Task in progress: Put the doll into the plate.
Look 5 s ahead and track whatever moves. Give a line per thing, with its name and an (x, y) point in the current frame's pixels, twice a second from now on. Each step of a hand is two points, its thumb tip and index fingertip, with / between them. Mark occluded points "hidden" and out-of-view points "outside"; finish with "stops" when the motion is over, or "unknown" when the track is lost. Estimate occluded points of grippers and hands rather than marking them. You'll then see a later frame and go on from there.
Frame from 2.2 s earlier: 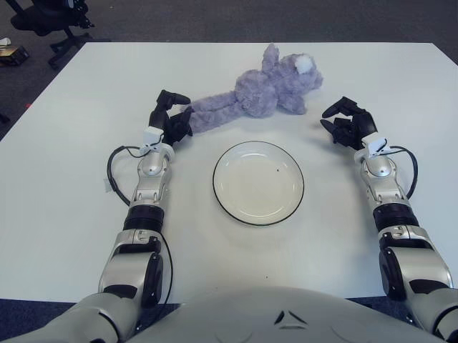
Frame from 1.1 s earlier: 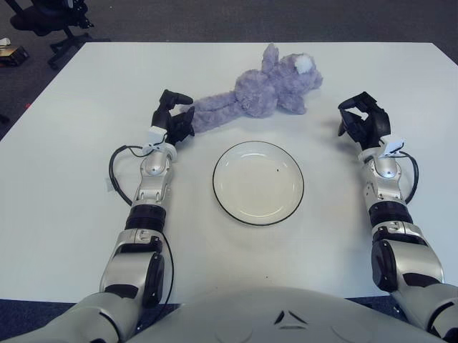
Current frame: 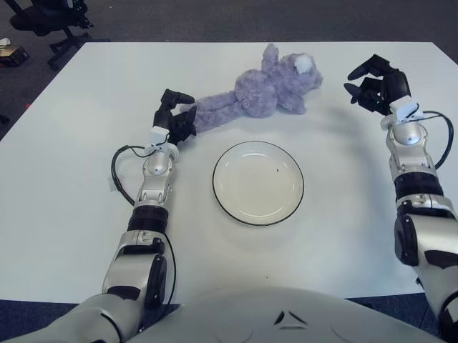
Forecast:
right robot hand: (344, 84)/(348, 78) (340, 69)/(348, 55) (331, 64)/(340, 46) (326, 60)/(330, 28) (323, 59)/(320, 20) (319, 62)/(312, 21) (311, 67)/(302, 25) (304, 73)/(295, 28) (297, 78)/(291, 30) (293, 90)/(289, 43) (290, 102)/(286, 56)

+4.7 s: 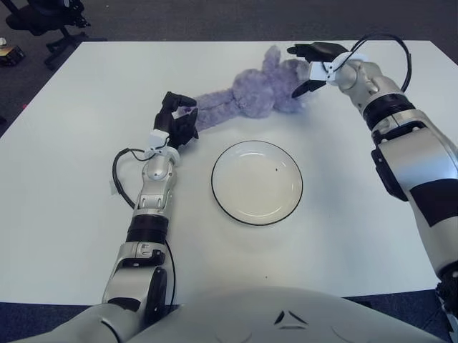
purple plush rabbit doll: (258, 92) (256, 91) (256, 91) (257, 92) (259, 92) (262, 93) (263, 95) stops
left robot hand: (198, 109)/(196, 104) (197, 109)/(195, 101) (196, 109)/(195, 101) (196, 109)/(195, 101) (196, 109)/(196, 101) (196, 109)/(196, 101) (197, 109)/(197, 101) (198, 110)/(198, 102) (202, 115)/(201, 102) (220, 119)/(217, 85) (236, 101)/(237, 49)
right robot hand: (292, 96)/(288, 50) (289, 105)/(285, 59) (288, 110)/(286, 64) (288, 109)/(288, 66) (287, 102)/(293, 69) (289, 101)/(296, 72) (293, 104)/(299, 76) (297, 107)/(301, 79) (300, 109)/(303, 82) stops

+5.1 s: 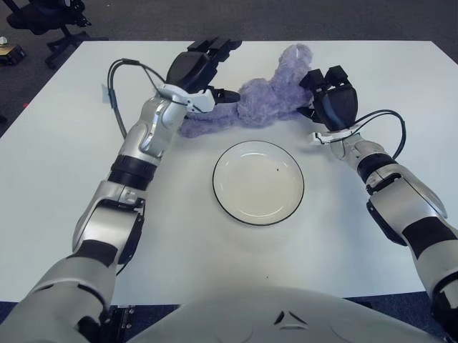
left robot hand: (240, 97)/(241, 42) (254, 86)/(260, 22) (263, 91)/(268, 39) (266, 92)/(270, 44) (263, 106)/(266, 66) (262, 113)/(264, 75) stops

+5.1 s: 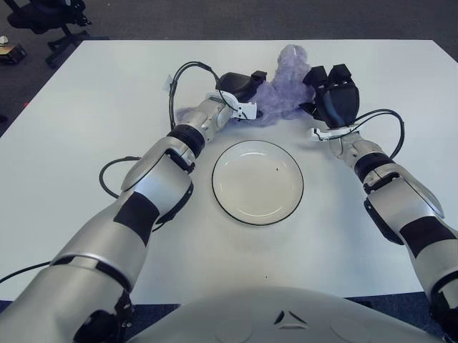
purple plush rabbit doll: (262, 98) (254, 95) (246, 93) (241, 92) (239, 91) (240, 91) (240, 91) (244, 95) (251, 104) (255, 107) (257, 106)
left robot hand: (262, 114)/(266, 78) (251, 111)/(256, 76) (242, 109)/(247, 74) (236, 109)/(242, 74) (230, 106)/(240, 76) (225, 102)/(238, 79) (220, 97)/(237, 83) (221, 99)/(239, 89) (226, 108)/(243, 99) (229, 111)/(246, 102) (232, 111)/(250, 103)
right robot hand: (300, 106)/(303, 81) (296, 104)/(304, 75) (300, 105)/(309, 65) (317, 105)/(319, 58) (327, 104)/(325, 60) (327, 104)/(327, 65) (328, 104)/(328, 70) (325, 98)/(327, 67) (324, 91)/(326, 59) (316, 79)/(316, 42) (306, 65)/(302, 22)

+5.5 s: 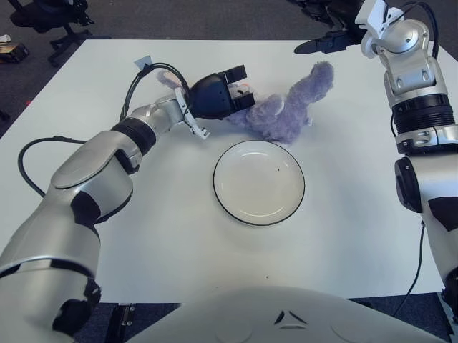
left robot hand: (235, 111)/(253, 103) (238, 111)/(256, 102) (241, 110)/(259, 101) (244, 109)/(262, 100) (246, 109)/(264, 100) (246, 109)/(265, 99) (247, 108)/(267, 97) (248, 108)/(268, 95) (247, 107)/(269, 93) (247, 108)/(271, 92) (245, 111)/(274, 91)
right robot hand: (294, 51)/(288, 0) (288, 70)/(276, 26) (286, 93)/(268, 59) (286, 109)/(263, 84) (291, 114)/(265, 92) (303, 113)/(280, 85) (302, 124)/(287, 86) (298, 126)/(290, 86) (298, 125)/(288, 87) (298, 124)/(286, 88) (298, 121)/(287, 87)

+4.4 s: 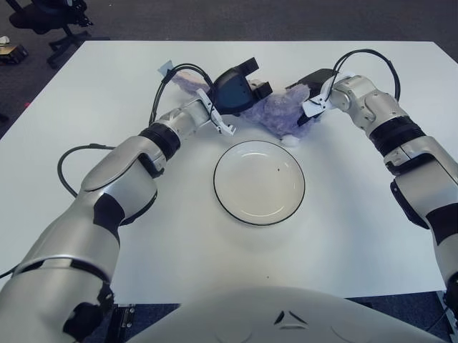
purple plush rabbit doll: (266, 104) (267, 103) (267, 100) (268, 96) (270, 92) (272, 89) (276, 90) (279, 84) (270, 85) (268, 86) (268, 88)
left robot hand: (247, 108)/(270, 92) (245, 110)/(273, 91) (246, 111)/(276, 89) (237, 107)/(258, 76) (221, 100)/(225, 58) (206, 92)/(193, 39) (174, 71)/(134, 9) (146, 66)/(99, 17) (153, 83)/(118, 46) (159, 95)/(137, 51) (162, 108)/(146, 56)
right robot hand: (298, 124)/(286, 88) (298, 122)/(287, 87) (297, 119)/(291, 84) (299, 118)/(295, 82) (302, 118)/(299, 81) (306, 119)/(303, 81) (313, 116)/(310, 78) (321, 107)/(321, 69) (329, 106)/(313, 66) (328, 106)/(311, 66) (333, 108)/(308, 67)

